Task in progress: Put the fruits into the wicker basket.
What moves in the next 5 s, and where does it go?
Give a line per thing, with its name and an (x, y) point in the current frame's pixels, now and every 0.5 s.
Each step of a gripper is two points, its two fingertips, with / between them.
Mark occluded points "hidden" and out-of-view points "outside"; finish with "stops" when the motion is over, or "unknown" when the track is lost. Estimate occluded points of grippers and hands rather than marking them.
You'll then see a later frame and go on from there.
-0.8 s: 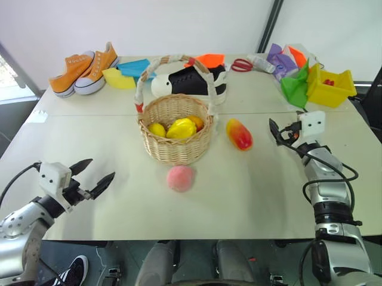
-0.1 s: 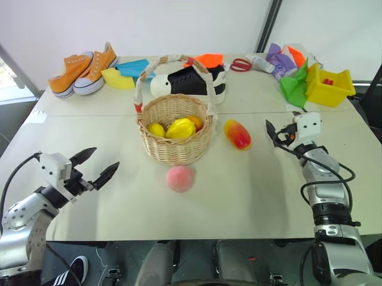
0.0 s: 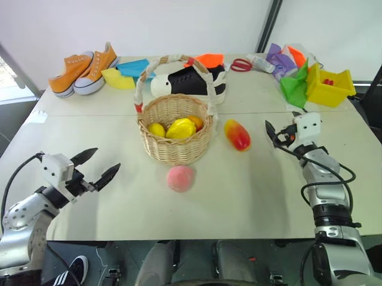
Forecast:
red-yellow mango: (238, 135) (238, 135) (238, 135) (240, 133) (243, 139) (217, 136) (170, 113) (170, 115) (170, 116) stops
left gripper: (98, 148)/(121, 163) (109, 156)/(126, 178) (112, 158)/(130, 181) (114, 158)/(132, 181) (111, 155)/(130, 177) (107, 149)/(127, 170) (107, 146)/(127, 167) (110, 153)/(128, 175) (113, 160)/(129, 183) (118, 166)/(133, 191) (121, 168)/(136, 193)
right gripper: (265, 120)/(292, 111) (247, 145)/(269, 133) (236, 139)/(254, 124) (232, 138)/(249, 122) (234, 149)/(250, 133) (212, 152)/(225, 133) (169, 135)/(181, 114) (182, 163)/(189, 136) (195, 192)/(197, 159) (179, 195)/(179, 163) (169, 192)/(170, 162)

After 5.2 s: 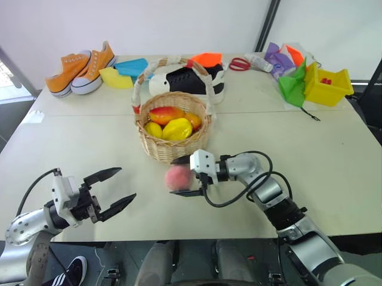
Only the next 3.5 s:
red-yellow mango: (167, 115) (167, 116) hidden (168, 116) (165, 116) (167, 115) (225, 115) (290, 119)
pink peach: (179, 178) (187, 173) (167, 105) (157, 116) (158, 117) (161, 115) (214, 111) (286, 118)
wicker basket: (173, 119) (174, 117) (174, 117) (174, 117) (171, 117) (174, 116) (230, 114) (303, 123)
yellow lemon: (153, 130) (155, 130) (155, 130) (155, 130) (152, 130) (154, 129) (208, 123) (274, 127)
yellow bell pepper: (177, 130) (178, 128) (178, 128) (178, 128) (176, 128) (178, 127) (230, 125) (298, 135)
orange fruit: (192, 122) (192, 121) hidden (192, 121) (189, 122) (192, 120) (242, 120) (316, 133)
left gripper: (122, 168)/(137, 193) (121, 169)/(136, 194) (110, 147)/(128, 168) (110, 151)/(129, 171) (112, 148)/(131, 168) (113, 148)/(131, 168) (127, 148)/(143, 170) (156, 148)/(165, 173)
right gripper: (169, 192)/(170, 163) (180, 184)/(178, 160) (153, 110)/(164, 85) (158, 114)/(174, 85) (206, 105)/(229, 92) (202, 86)/(217, 82) (264, 88)/(279, 85) (352, 101)/(364, 90)

